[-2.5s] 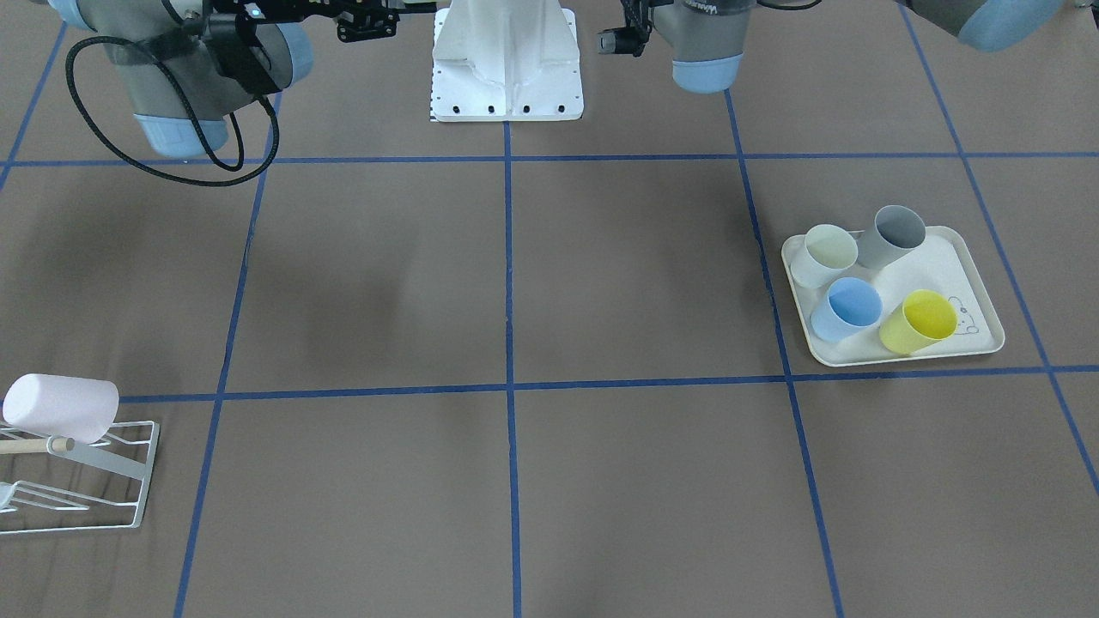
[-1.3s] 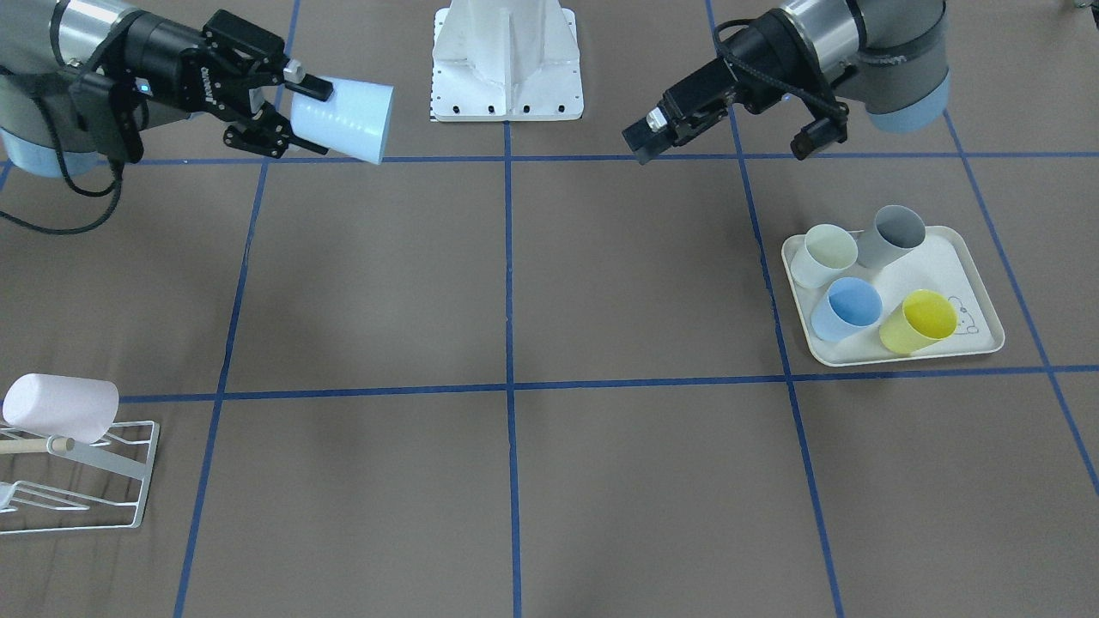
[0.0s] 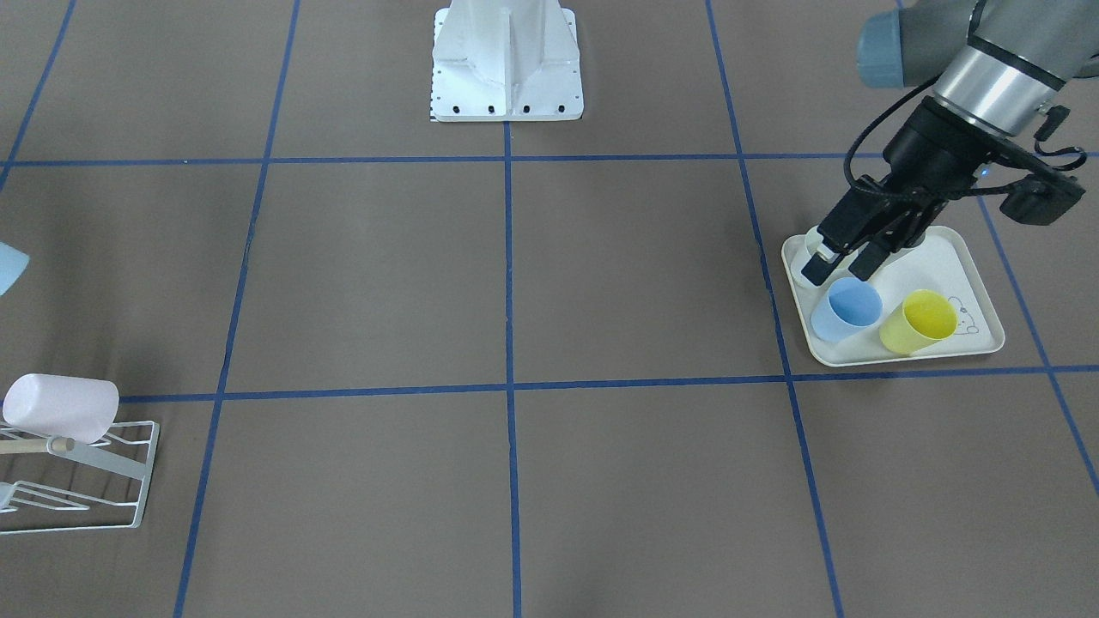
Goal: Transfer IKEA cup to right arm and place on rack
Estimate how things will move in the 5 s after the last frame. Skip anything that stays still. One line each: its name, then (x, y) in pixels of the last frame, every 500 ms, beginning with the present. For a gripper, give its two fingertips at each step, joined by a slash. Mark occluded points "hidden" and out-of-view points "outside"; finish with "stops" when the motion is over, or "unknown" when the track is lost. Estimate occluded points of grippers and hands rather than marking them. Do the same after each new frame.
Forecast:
light blue cup: (0, 264) hidden hidden hidden hidden hidden (0, 397) (0, 401) (1, 404) (2, 408) (6, 412)
robot's left gripper: (877, 283)/(830, 286) (913, 288)/(863, 294) (930, 287)/(878, 292) (931, 285)/(879, 290) (929, 285)/(878, 290) (928, 285)/(876, 290) stops

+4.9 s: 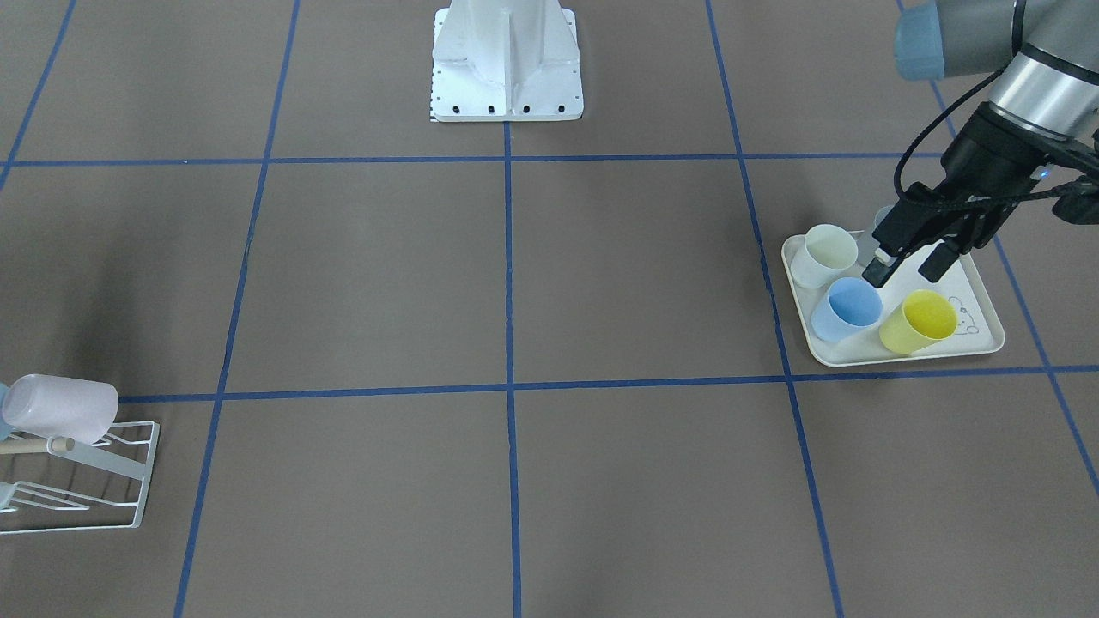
grey cup: (890, 237) (890, 237) (890, 237) (890, 237) (890, 237) (890, 237) (890, 237) (889, 237) (880, 231) (923, 211) (860, 210)
robot's left gripper: (925, 279)/(873, 282) (924, 278)/(873, 282) (926, 278)/(874, 281) (983, 269)/(924, 270) (1024, 243)/(963, 247) (980, 233)/(923, 238) (952, 232)/(897, 235) (945, 229)/(894, 232) (905, 220)/(900, 221) (950, 201)/(948, 201) (932, 196)/(930, 196)
robot's right gripper: outside outside (4, 422)/outside (5, 409)/outside (5, 357)/outside (7, 342)/outside (9, 341)/outside (12, 340)/outside (15, 339)/outside (20, 337)/outside (89, 312)/(6, 328)

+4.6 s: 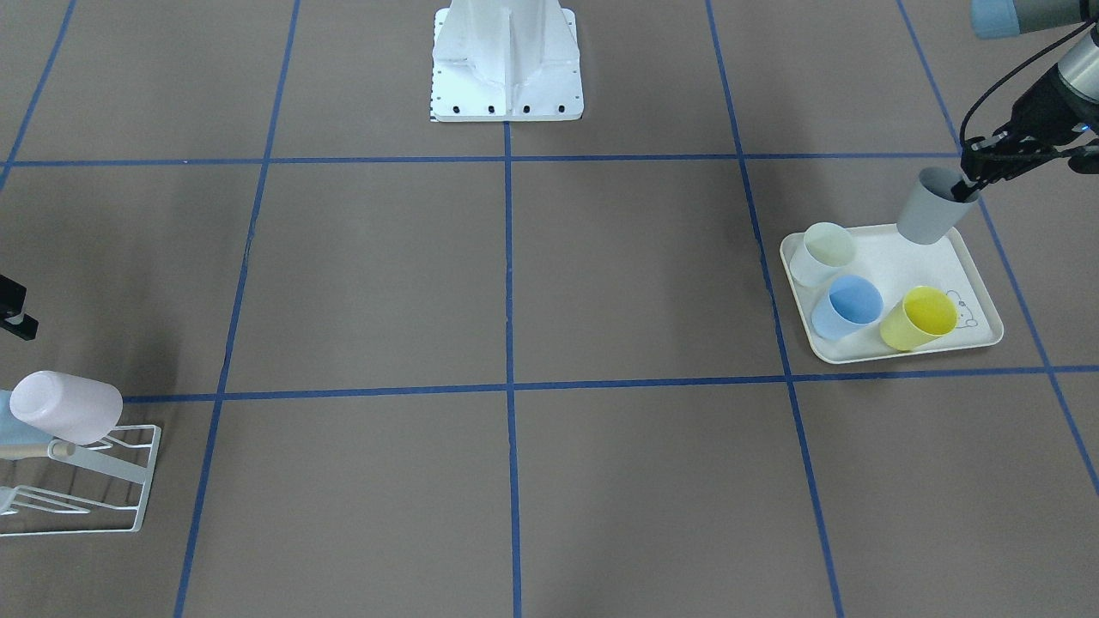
grey cup: (934, 206) (839, 211) (716, 200) (564, 157) (525, 118) (486, 79) (469, 52) (462, 30) (454, 8) (450, 0) (447, 0)
robot's left gripper: (958, 198)/(956, 198) (916, 198)/(914, 198) (737, 195)/(735, 195) (581, 147)/(579, 147) (517, 98)/(516, 98) (496, 67)/(495, 66) (494, 43)/(494, 42) outside outside outside outside
robot's right gripper: (25, 335)/outside (113, 306)/(33, 320) (227, 265)/(167, 281) (302, 178)/(266, 213) (344, 102)/(322, 158) (380, 18)/(381, 90) outside/(409, 52) outside/(422, 34) outside/(435, 20) outside/(439, 13) outside/(441, 8)

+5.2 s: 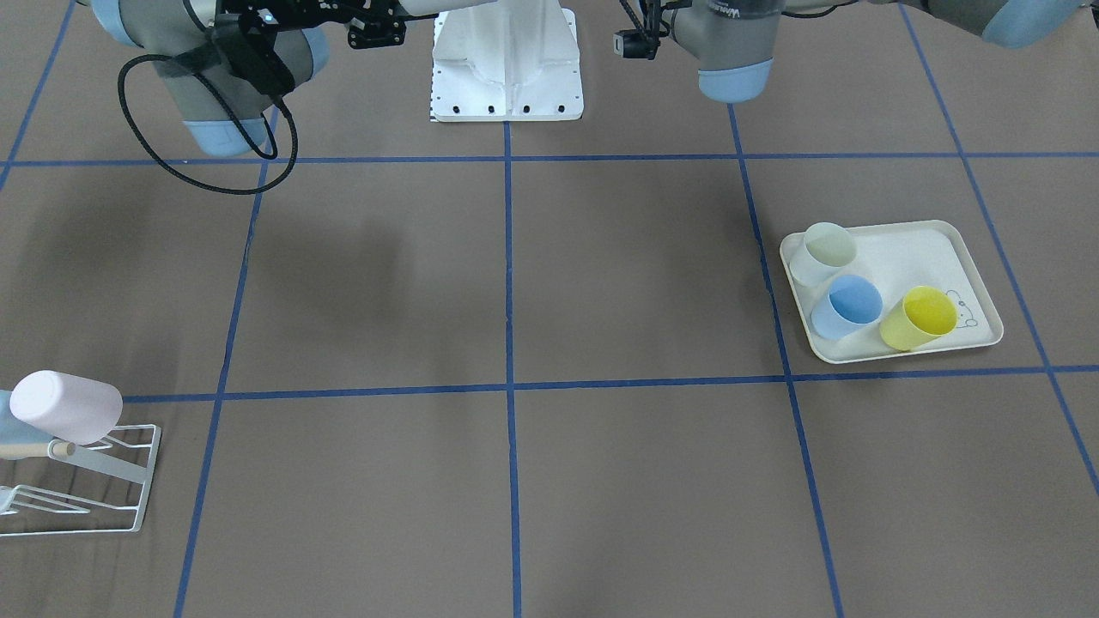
grey cup: (446, 0) (443, 2) (440, 4) (436, 7) (327, 112) (210, 225) (141, 292) hidden hidden hidden hidden
robot's left gripper: outside outside outside (538, 9)/outside (612, 109)/(606, 95) (663, 189)/(642, 180) (744, 244)/(711, 241) (826, 275)/(782, 278) (898, 277)/(845, 281) (909, 276)/(854, 280) (909, 275)/(854, 278)
robot's right gripper: outside/(441, 7) outside outside outside/(435, 17) (384, 86)/(388, 137) (249, 213)/(231, 253) (32, 289)/outside outside outside outside outside

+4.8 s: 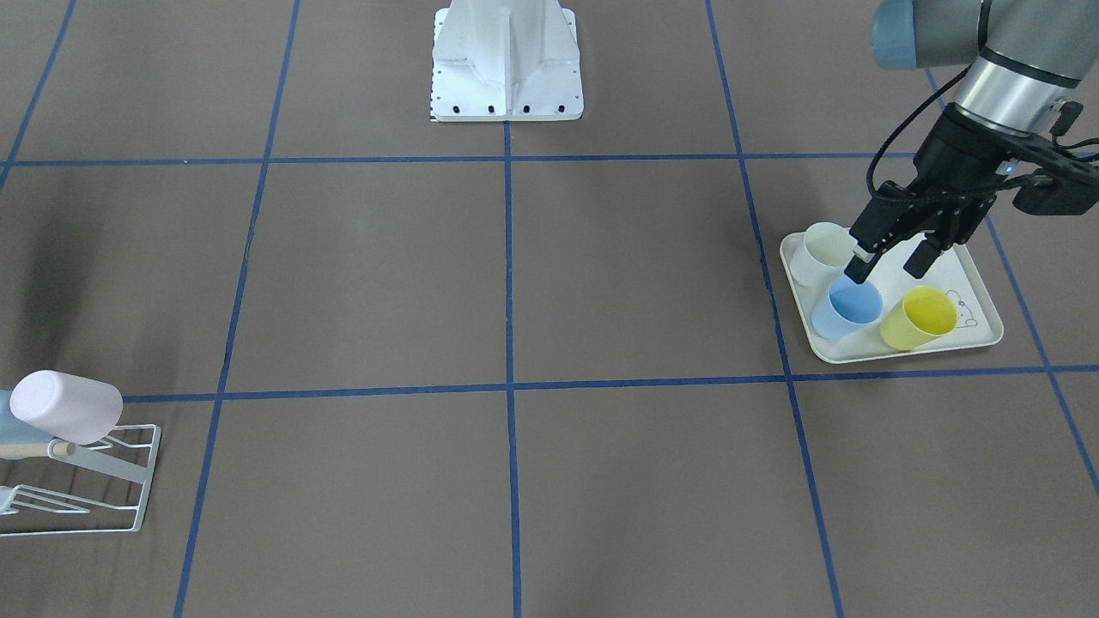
robot's left gripper: (910, 276)/(855, 279) (909, 274)/(854, 277) (909, 273)/(854, 276) (908, 273)/(853, 276) (908, 273)/(853, 276) (907, 273)/(852, 276) (910, 273)/(855, 276) (961, 270)/(898, 273) (984, 271)/(923, 279) (980, 287)/(923, 297) (973, 299)/(922, 310)

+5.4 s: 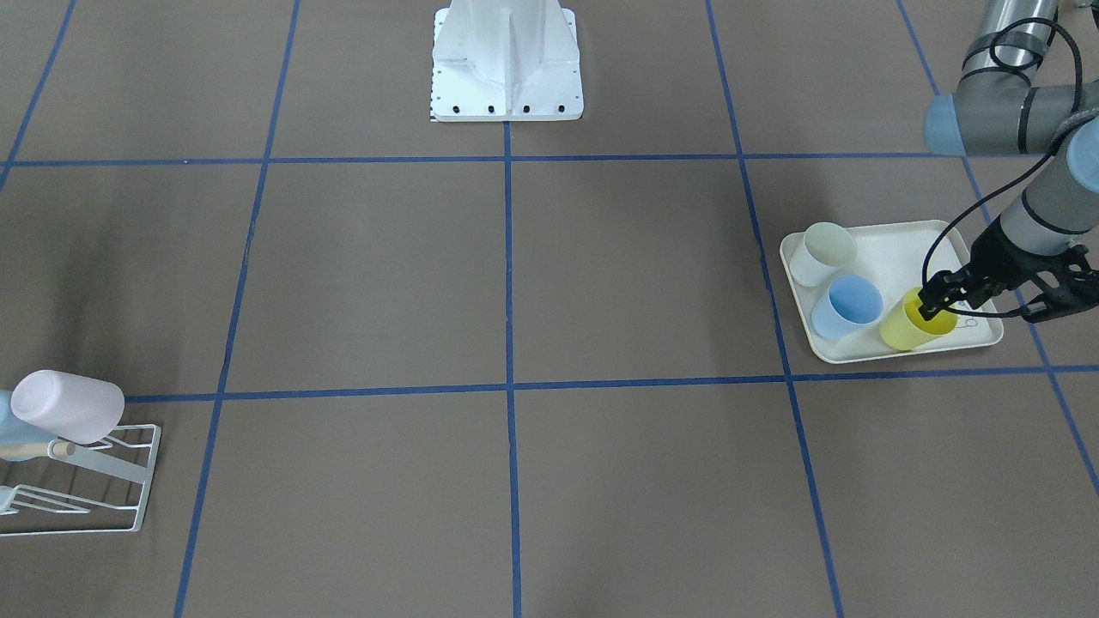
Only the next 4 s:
yellow cup: (919, 319) (942, 307) (966, 295) (883, 246) (763, 184) (600, 114) (498, 63) (486, 41) (474, 19)
robot's left gripper: (961, 310)/(927, 317) (976, 312)/(975, 313) (1011, 297)/(1009, 297) (957, 246)/(956, 246) (766, 171)/(764, 171) (596, 104)/(594, 104) (516, 55)/(515, 55) (502, 9)/(501, 9) outside
robot's right gripper: outside outside outside (26, 326)/outside (166, 288)/(111, 308) (249, 205)/(215, 242) (309, 84)/(303, 147) outside/(376, 68) outside/(418, 24)

